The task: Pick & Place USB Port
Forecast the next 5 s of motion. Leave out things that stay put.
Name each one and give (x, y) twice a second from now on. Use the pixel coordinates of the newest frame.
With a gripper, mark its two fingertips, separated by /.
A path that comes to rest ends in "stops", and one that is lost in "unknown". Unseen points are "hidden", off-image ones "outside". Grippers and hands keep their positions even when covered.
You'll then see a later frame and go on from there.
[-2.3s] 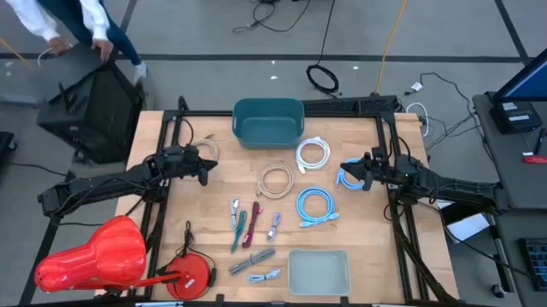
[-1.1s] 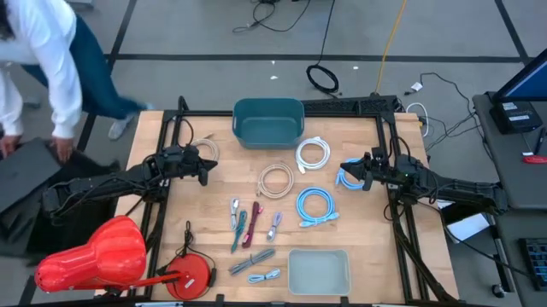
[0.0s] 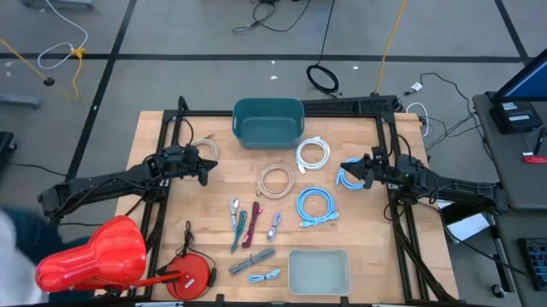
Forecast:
beige coiled cable: (203, 155) (203, 155) (203, 155) (203, 155) (203, 155) (203, 155) (203, 155) (202, 155) (205, 154) (204, 150) (234, 129)
robot's left gripper: (218, 163)/(218, 163) (218, 163)/(218, 163) (207, 129)/(207, 129) (183, 103)/(182, 103) (230, 125)/(231, 126) (204, 131)/(206, 132) (186, 141)/(199, 147) (182, 156)/(193, 158) (190, 154)/(197, 154) (185, 158)/(186, 159) (218, 113)/(219, 113)
robot's right gripper: (341, 164)/(341, 164) (342, 160)/(342, 160) (352, 140)/(352, 140) (356, 135)/(356, 135) (355, 135)/(355, 135) stops

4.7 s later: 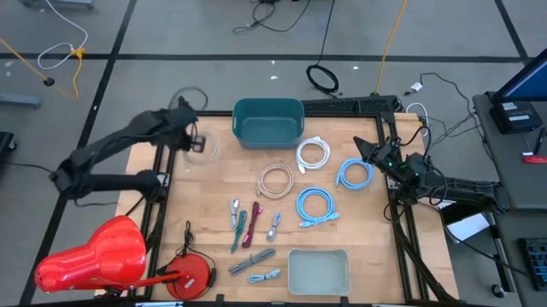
beige coiled cable: (202, 148) (255, 116) (272, 121) (269, 129) (267, 127) (266, 131) stops
robot's left gripper: (189, 143)/(190, 143) (244, 113)/(245, 113) (260, 110)/(261, 111) (260, 118)/(261, 119) (258, 114)/(259, 115) (255, 110)/(261, 116) (259, 105)/(266, 111) (254, 165)/(263, 171) (232, 200)/(243, 204) (227, 215)/(238, 219) (221, 221)/(231, 225)
robot's right gripper: (353, 137)/(353, 137) (351, 137)/(351, 137) (349, 139)/(349, 139) (348, 140)/(348, 140) (348, 140)/(348, 140) (348, 140)/(348, 140) (348, 140)/(348, 140) (347, 142)/(347, 142) (345, 148)/(345, 148) (358, 154)/(358, 154) (375, 156)/(364, 152)

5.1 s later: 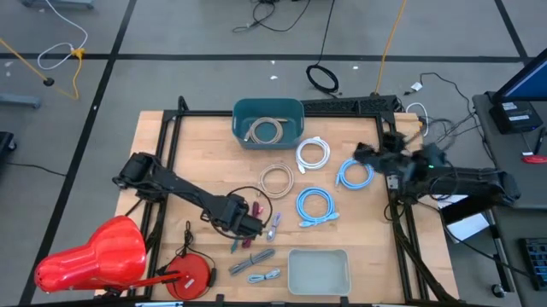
white bundled USB cable: hidden hidden hidden (248, 194) (283, 164) (298, 167) (313, 170) (322, 185) (320, 217) (317, 251) hidden
robot's left gripper: (223, 222)/(233, 225) (227, 218)/(236, 221) (231, 217)/(232, 218) (246, 205)/(246, 205) (283, 173)/(283, 174) (299, 174)/(299, 174) (318, 188)/(318, 188) (317, 187)/(318, 188) (277, 145)/(279, 147) (262, 171)/(265, 174) (256, 186)/(258, 190)
robot's right gripper: (360, 158)/(349, 154) (329, 165)/(323, 163) (332, 163)/(325, 162) (330, 164)/(324, 163) (325, 169)/(319, 168) (321, 169)/(314, 168) (321, 170)/(314, 170) (318, 176)/(317, 176) (318, 221)/(317, 220) (317, 255)/(317, 253) (322, 268)/(322, 266)

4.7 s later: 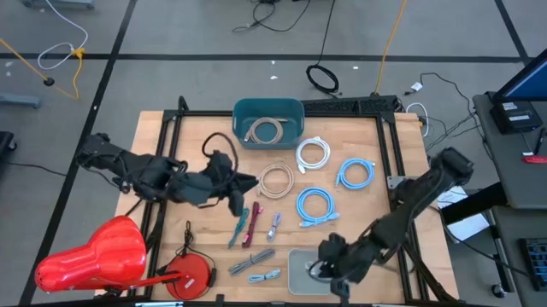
teal bundled USB cable: (239, 227) (239, 227) (239, 227) (239, 227) (239, 227) hidden hidden hidden (255, 211) (270, 209) (274, 214)
robot's left gripper: (258, 178)/(260, 182) (254, 190)/(256, 194) (250, 194)/(252, 198) (233, 189)/(236, 191) (240, 233)/(243, 235) (234, 231)/(241, 240) (228, 227)/(232, 232) (231, 231)/(231, 231) (262, 222)/(262, 223) (276, 220)/(276, 220) (278, 225)/(278, 225)
robot's right gripper: (318, 275)/(318, 273) (333, 262)/(334, 261) (324, 274)/(325, 267) (294, 281)/(294, 270) (285, 260)/(284, 249) (291, 249)/(290, 239) (294, 255)/(293, 244) (294, 252)/(293, 241) (286, 230)/(284, 222) (285, 228)/(281, 221) (285, 235)/(281, 225)

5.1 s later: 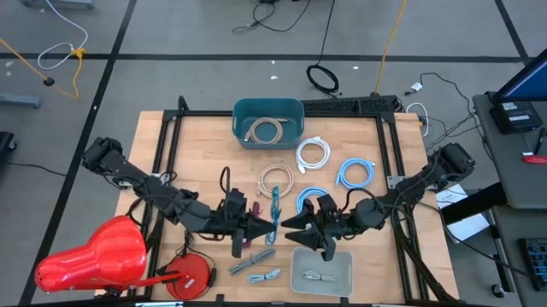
teal bundled USB cable: (273, 216) (284, 228) (293, 222) (291, 225) (297, 233) (317, 255) (325, 271) (320, 281) stops
robot's left gripper: (277, 227)/(277, 227) (287, 240)/(287, 240) (296, 233)/(296, 233) (289, 248)/(289, 248) (278, 270)/(277, 274) (260, 251)/(260, 253) (259, 245)/(259, 245) (256, 240)/(256, 241) (255, 235)/(255, 236) (256, 233)/(257, 234) (257, 210)/(258, 211)
robot's right gripper: (285, 235)/(281, 225) (283, 230)/(279, 221) (284, 233)/(280, 225) (284, 235)/(283, 233) (284, 239)/(284, 238) (312, 265)/(312, 264) (330, 275)/(330, 273) (327, 279)/(327, 276) (315, 281)/(315, 272) (283, 248)/(280, 239) (306, 180)/(307, 172)

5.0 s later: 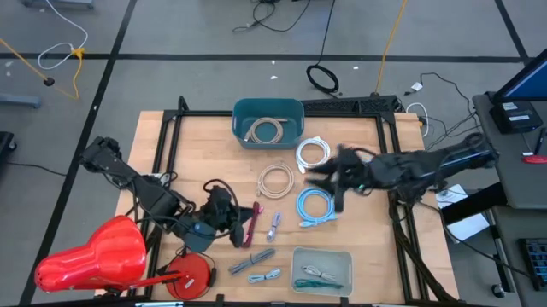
beige coiled cable: (275, 180) (275, 180) (275, 180) (276, 182) (278, 186) (278, 185) (271, 162) (264, 139) (258, 122) (259, 124) (260, 127)
robot's left gripper: (257, 210)/(258, 211) (252, 176)/(253, 177) (263, 178)/(270, 183) (263, 164)/(272, 173) (260, 174)/(263, 177) (274, 167)/(275, 168) (252, 112)/(254, 112) (250, 115)/(252, 115) (241, 116)/(247, 119) (247, 112)/(254, 115) (262, 144)/(267, 150)
robot's right gripper: (306, 180)/(307, 172) (345, 148)/(348, 143) (326, 171)/(329, 167) (322, 179)/(324, 175) (326, 178)/(327, 174) (326, 178)/(327, 173) (325, 177)/(326, 173) (324, 182)/(325, 178) stops

